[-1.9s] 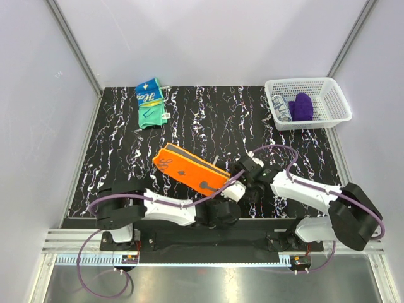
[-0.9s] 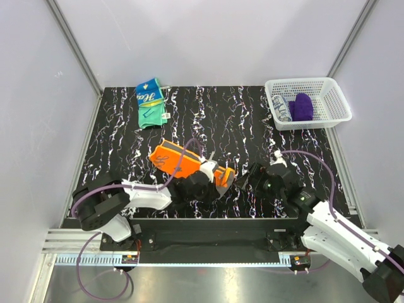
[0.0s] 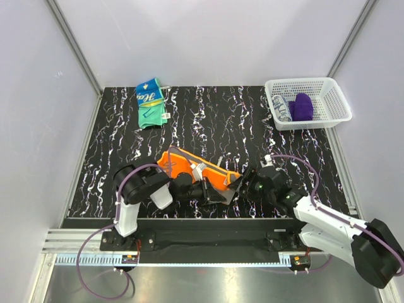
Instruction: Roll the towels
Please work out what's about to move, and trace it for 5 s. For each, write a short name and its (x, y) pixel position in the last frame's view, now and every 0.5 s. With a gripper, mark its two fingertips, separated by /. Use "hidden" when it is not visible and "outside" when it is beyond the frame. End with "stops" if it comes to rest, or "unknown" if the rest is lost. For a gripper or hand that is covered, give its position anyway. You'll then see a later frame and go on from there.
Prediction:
robot's left gripper: (226, 199)/(226, 199) (223, 197)/(223, 197) (224, 196)/(224, 196) (219, 190)/(224, 188) (215, 189)/(225, 193) (220, 196)/(231, 205) (225, 201)/(233, 208) (229, 201)/(229, 202) (232, 198)/(233, 198) (225, 197)/(226, 198) (222, 196)/(222, 196)
robot's right gripper: (228, 186)/(239, 193) (229, 188)/(239, 193) (226, 186)/(231, 188) (228, 186)/(231, 187) (227, 191)/(230, 192) (229, 193)/(232, 194) (229, 193)/(232, 195) (228, 192)/(236, 196) (239, 181)/(255, 187) (246, 172)/(262, 180) (237, 185)/(250, 192)

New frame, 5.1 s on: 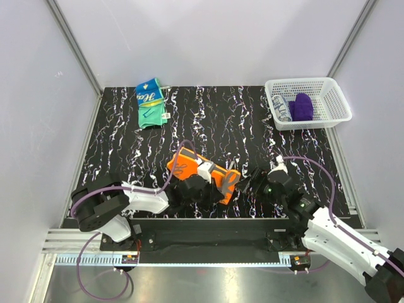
orange and grey towel: (204, 175) (207, 177) (207, 177) (206, 177) (208, 177) (208, 177) (208, 177) (209, 177) (211, 176) (212, 177) (215, 178)
robot's left gripper: (223, 196)/(224, 196) (226, 197)/(227, 197) (225, 198)/(225, 198) (222, 197)/(222, 197) (220, 194)/(223, 193) (221, 189)/(230, 193) (221, 198)/(234, 209) (224, 198)/(231, 204) (225, 199)/(227, 200) (225, 200)/(226, 201) (225, 196)/(227, 196)
robot's right gripper: (236, 185)/(249, 192) (230, 185)/(241, 192) (228, 187)/(238, 193) (224, 187)/(230, 191) (227, 188)/(229, 189) (231, 191)/(232, 192) (230, 191)/(231, 192) (229, 192)/(231, 193) (229, 192)/(238, 197) (240, 180)/(256, 188) (233, 189)/(245, 196)

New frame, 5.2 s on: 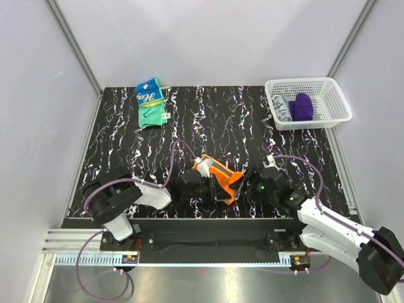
robot's left gripper: (230, 197)/(231, 197) (233, 200)/(233, 200) (223, 199)/(229, 199) (215, 195)/(225, 202) (221, 198)/(233, 208) (225, 201)/(225, 202) (225, 200)/(226, 201) (222, 201)/(223, 202) (215, 195)/(216, 195) (223, 198)/(224, 197) (228, 196)/(229, 195)
robot's right gripper: (230, 186)/(242, 194) (232, 189)/(239, 193) (232, 193)/(235, 195) (229, 190)/(232, 191) (228, 192)/(232, 194) (228, 193)/(232, 194) (229, 185)/(248, 192) (243, 167)/(261, 178) (233, 183)/(247, 192) (227, 181)/(238, 190) (230, 188)/(241, 196)

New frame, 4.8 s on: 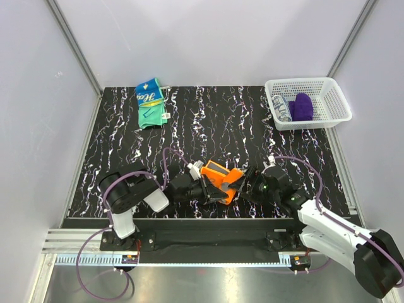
orange and grey towel: (220, 181) (219, 183) (219, 183) (219, 183) (219, 183) (218, 183) (217, 181) (217, 181) (220, 181) (226, 183) (232, 184)
robot's left gripper: (228, 196)/(228, 196) (227, 199)/(227, 199) (227, 200)/(227, 200) (225, 201)/(227, 199) (215, 192)/(223, 193) (223, 200)/(234, 208) (223, 199)/(235, 207) (226, 201)/(226, 202) (224, 202)/(225, 202) (224, 201)/(224, 201) (229, 197)/(229, 197)
robot's right gripper: (229, 186)/(241, 194) (226, 188)/(237, 196) (224, 190)/(232, 195) (226, 191)/(230, 193) (229, 191)/(233, 193) (229, 192)/(232, 193) (229, 192)/(233, 194) (229, 192)/(233, 194) (234, 186)/(250, 194) (241, 176)/(256, 185) (234, 183)/(248, 191)

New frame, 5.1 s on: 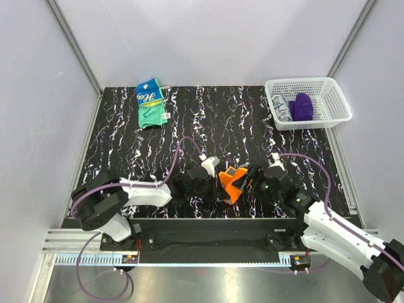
robot's left gripper: (229, 197)/(229, 197) (230, 200)/(230, 200) (230, 199)/(230, 199) (228, 199)/(228, 199) (223, 201)/(228, 198) (224, 193)/(233, 197) (225, 202)/(236, 209) (227, 200)/(229, 201) stops
robot's right gripper: (233, 184)/(247, 191) (232, 186)/(245, 194) (233, 190)/(246, 198) (231, 189)/(242, 195) (233, 189)/(236, 191) (234, 191)/(237, 193) (233, 191)/(236, 193) (232, 191)/(235, 193) (227, 189)/(241, 196) (239, 178)/(257, 187) (235, 184)/(251, 193)

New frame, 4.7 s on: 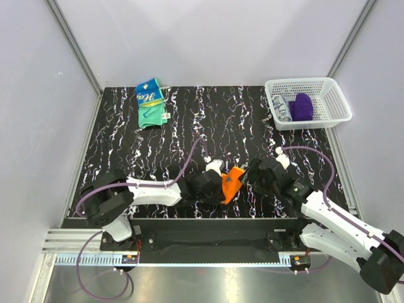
orange and grey towel: (232, 184) (232, 185) (231, 182) (228, 171) (242, 139) (267, 92) (275, 93) (282, 104) stops
robot's left gripper: (224, 198)/(224, 198) (228, 200)/(228, 200) (227, 201)/(227, 201) (227, 201)/(229, 199) (217, 194)/(225, 194) (206, 208)/(214, 209) (208, 207)/(215, 209) (210, 206)/(216, 207) stops
robot's right gripper: (240, 178)/(257, 188) (231, 187)/(246, 195) (224, 185)/(236, 191) (225, 186)/(228, 188) (246, 133)/(249, 134) (266, 96)/(268, 98) (274, 96)/(275, 98) (283, 109)/(285, 111) (272, 106)/(282, 110) (275, 99)/(289, 105) (276, 83)/(293, 88)

